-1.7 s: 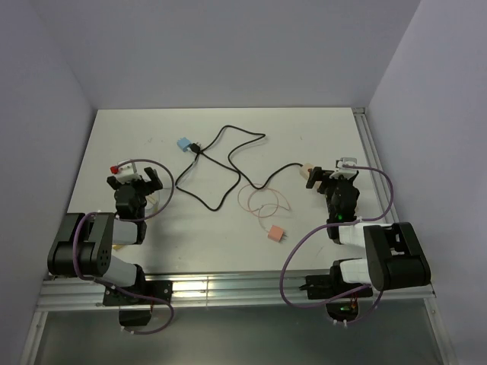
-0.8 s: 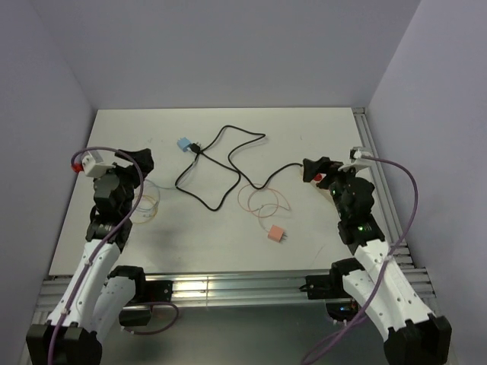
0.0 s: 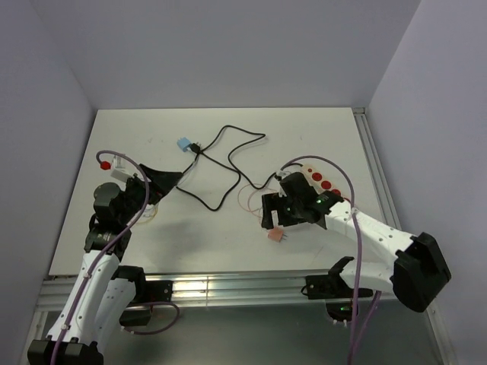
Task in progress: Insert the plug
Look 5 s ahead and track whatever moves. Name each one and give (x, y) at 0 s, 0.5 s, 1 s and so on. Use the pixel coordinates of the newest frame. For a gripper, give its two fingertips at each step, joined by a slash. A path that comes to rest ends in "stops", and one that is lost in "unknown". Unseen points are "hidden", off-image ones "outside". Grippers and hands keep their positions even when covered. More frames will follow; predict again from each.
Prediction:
pink charger plug: (276, 233) (273, 235) (267, 236) (256, 227) (247, 211) (248, 207) (247, 206) (241, 206) (237, 208) stops
robot's left gripper: (170, 182)/(181, 174) (176, 187)/(186, 181) (180, 192)/(189, 186) (191, 195)/(201, 193) (220, 204)/(235, 211) (229, 202)/(245, 210) (234, 204)/(246, 210) (242, 210)/(247, 213) (233, 212)/(237, 216) stops
robot's right gripper: (262, 225)/(284, 221) (261, 234)/(279, 228) (264, 233)/(271, 230) (249, 217)/(255, 216) (245, 199)/(251, 199) (249, 195)/(254, 196) (248, 195)/(253, 196) (246, 198)/(253, 199) (242, 206)/(254, 205) (236, 200)/(249, 200) (232, 204)/(247, 204)

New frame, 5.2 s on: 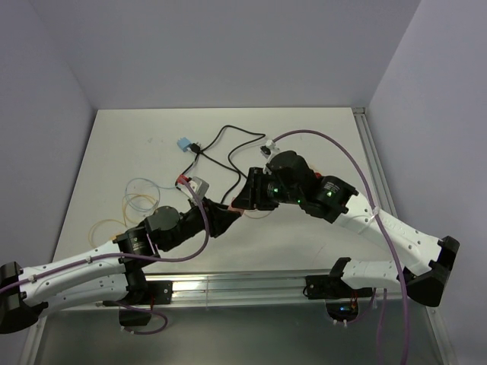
pink charger plug: (237, 207) (259, 175) hidden hidden hidden hidden hidden hidden hidden hidden hidden
robot's left gripper: (233, 208)/(239, 212) (212, 196)/(234, 200) (207, 200)/(227, 204) (204, 200)/(223, 206) (207, 205)/(225, 211) stops
robot's right gripper: (234, 204)/(243, 204) (258, 167)/(269, 171) (306, 43)/(319, 48) (302, 93)/(313, 97) (311, 148)/(320, 155) (313, 173)/(322, 179) (314, 166)/(322, 173) (318, 166)/(327, 173) (317, 166)/(326, 172) (314, 168)/(322, 174) (311, 174)/(320, 180)

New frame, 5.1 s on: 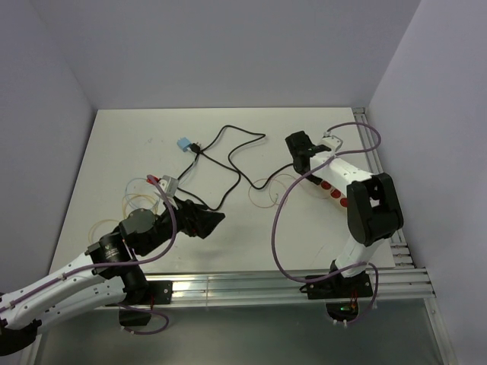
robot's right gripper: (312, 173)/(321, 179) (315, 170)/(324, 176) (310, 174)/(320, 178) (310, 175)/(320, 179) (310, 175)/(320, 179) (289, 180)/(307, 186) (293, 173)/(313, 181) (300, 169)/(318, 178) (308, 167)/(324, 176) (310, 167)/(325, 175) (313, 168)/(327, 176)

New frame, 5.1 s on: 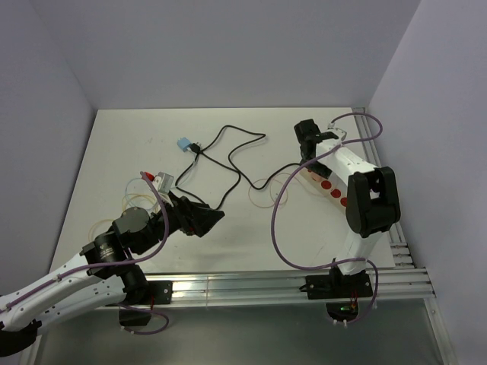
robot's right gripper: (313, 168)/(327, 176) (311, 165)/(325, 173) (313, 166)/(326, 173) (316, 168)/(324, 172) (317, 168)/(323, 172) (312, 172)/(318, 175) (316, 176)/(316, 176) (316, 196)/(316, 196) (302, 169)/(304, 170) (297, 139)/(320, 139) (314, 151)/(330, 148)

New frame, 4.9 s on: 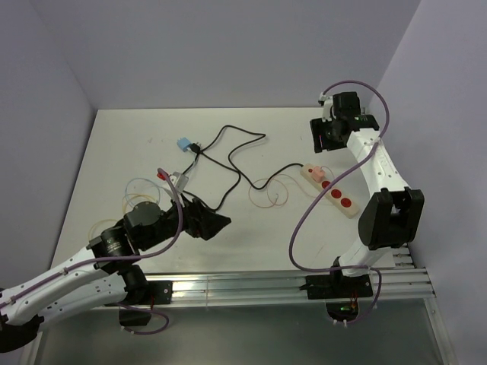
robot's left gripper: (214, 211)/(229, 218) (215, 209)/(229, 219) (216, 209)/(230, 220) (216, 209)/(230, 221) (215, 209)/(228, 221) (213, 210)/(226, 222) (212, 209)/(225, 222) (213, 210)/(226, 222) (216, 210)/(229, 222) (210, 207)/(226, 216) (197, 172)/(222, 166)
robot's right gripper: (315, 150)/(331, 147) (309, 162)/(324, 157) (309, 170)/(323, 165) (312, 173)/(324, 169) (316, 173)/(324, 170) (316, 174)/(323, 171) (316, 178)/(323, 174) (315, 180)/(322, 176) (315, 180)/(322, 176) (306, 187)/(327, 177) (298, 141)/(327, 142)

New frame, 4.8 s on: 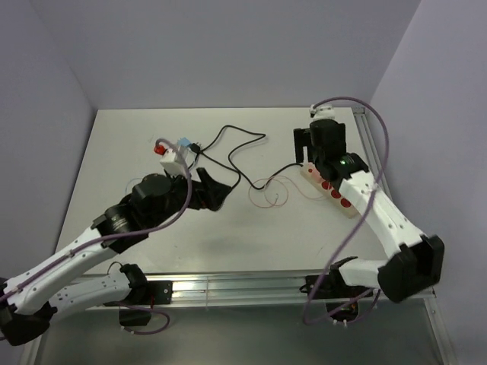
blue charger plug: (183, 144) (183, 144) (183, 144) (183, 144) (182, 144) (170, 149) (177, 165) (184, 173) (188, 169) hidden hidden
robot's left gripper: (206, 185)/(229, 187) (184, 147)/(208, 135) (170, 139)/(188, 125) (175, 150)/(191, 135) (179, 145)/(186, 138) (159, 144)/(167, 136) (167, 165)/(171, 154) (181, 178)/(182, 167) (186, 176)/(186, 165) (173, 182)/(179, 159) (170, 180)/(182, 164)
robot's right gripper: (304, 150)/(331, 147) (283, 165)/(304, 169) (291, 189)/(316, 192) (301, 190)/(327, 193) (313, 186)/(341, 191) (294, 183)/(322, 183) (226, 178)/(246, 174) (179, 186)/(198, 179) (183, 173)/(192, 171) (208, 159)/(216, 157) (280, 160)/(289, 158)

